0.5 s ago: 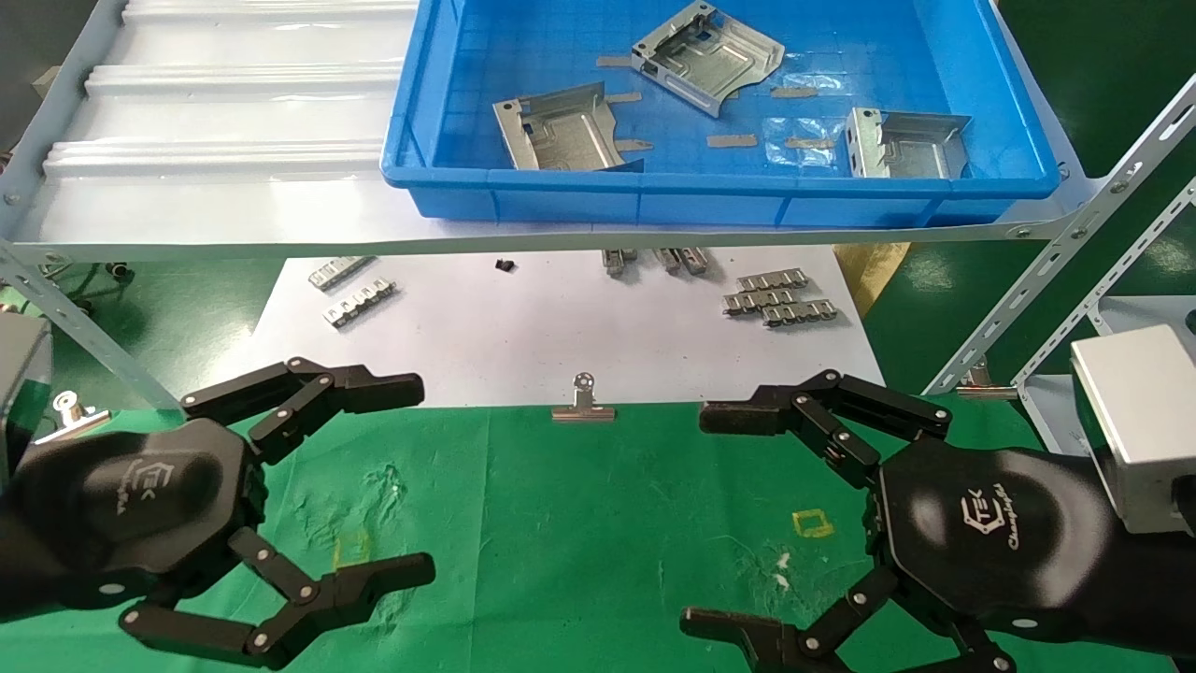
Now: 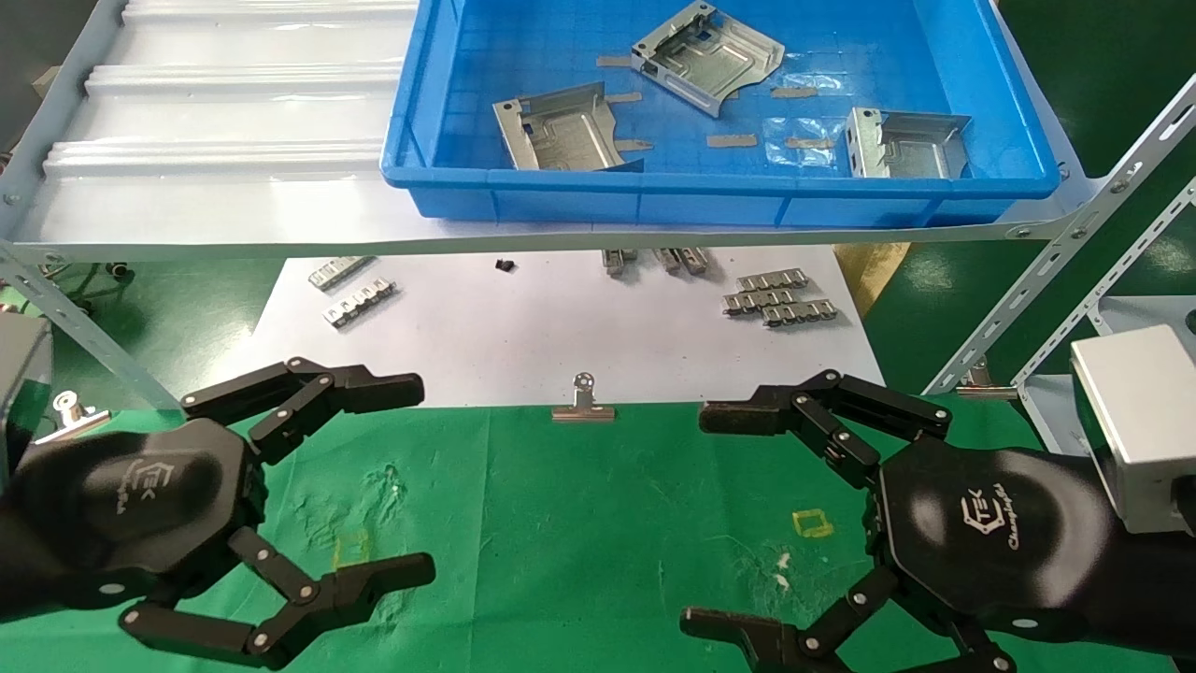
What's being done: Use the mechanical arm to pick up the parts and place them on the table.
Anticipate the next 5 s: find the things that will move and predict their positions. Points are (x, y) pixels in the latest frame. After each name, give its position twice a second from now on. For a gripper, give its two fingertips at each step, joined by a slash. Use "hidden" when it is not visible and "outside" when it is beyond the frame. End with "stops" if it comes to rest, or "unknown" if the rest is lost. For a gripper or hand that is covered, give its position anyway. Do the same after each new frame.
robot's left gripper: (423, 540)/(420, 381) (424, 538)/(421, 382) (436, 519)/(432, 393) (451, 481)/(448, 420) (454, 457)/(453, 441) (454, 453)/(454, 445) (454, 453)/(454, 445) (454, 455)/(454, 443) (451, 478)/(449, 422) (437, 516)/(434, 395) (425, 537)/(421, 382)
robot's right gripper: (705, 643)/(708, 472) (705, 643)/(708, 472) (705, 643)/(708, 472) (705, 643)/(708, 472) (687, 494)/(707, 358) (645, 152)/(697, 88) (636, 106)/(695, 61) (645, 100)/(698, 66) (642, 102)/(672, 82) (658, 96)/(667, 90) (676, 22)/(679, 20)

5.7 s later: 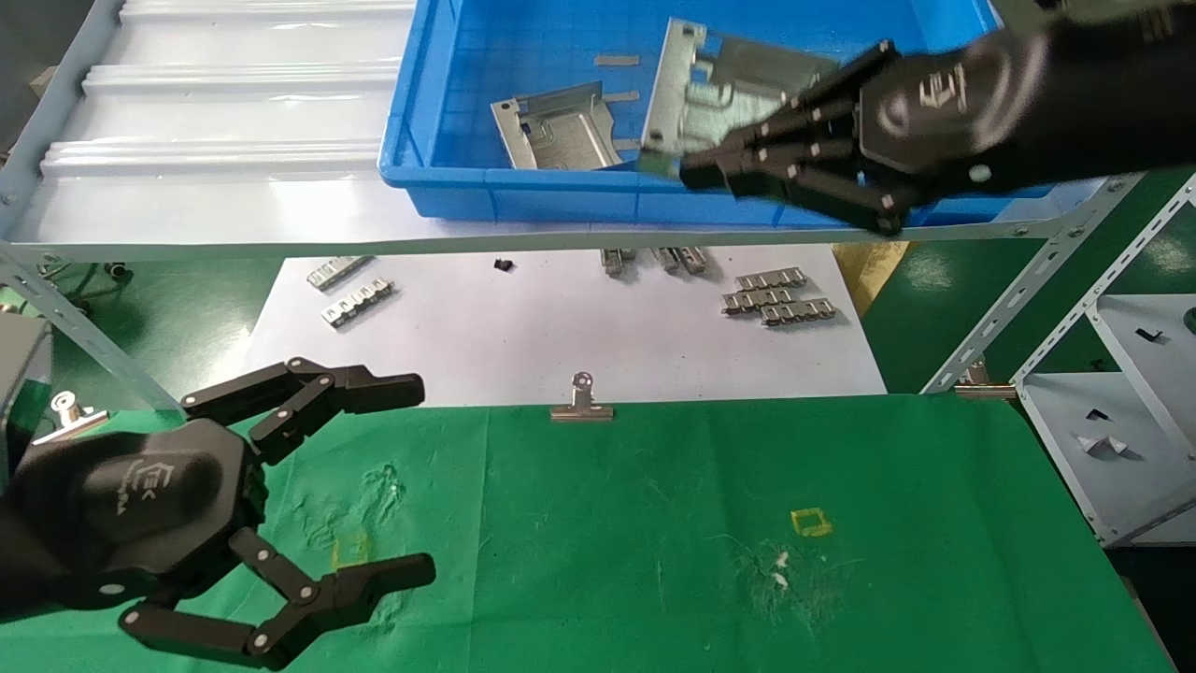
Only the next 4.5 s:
silver sheet-metal bracket: (740, 108) (863, 479) (858, 509) (832, 497) (818, 495) stops
robot's right gripper: (709, 221)/(709, 216) (835, 545)/(835, 539) (842, 586)/(841, 582) (830, 575)/(829, 571) (824, 554)/(822, 544) (795, 532)/(791, 492) (789, 551)/(782, 473) (738, 566)/(737, 466) (704, 573)/(707, 459) (694, 592)/(700, 457)

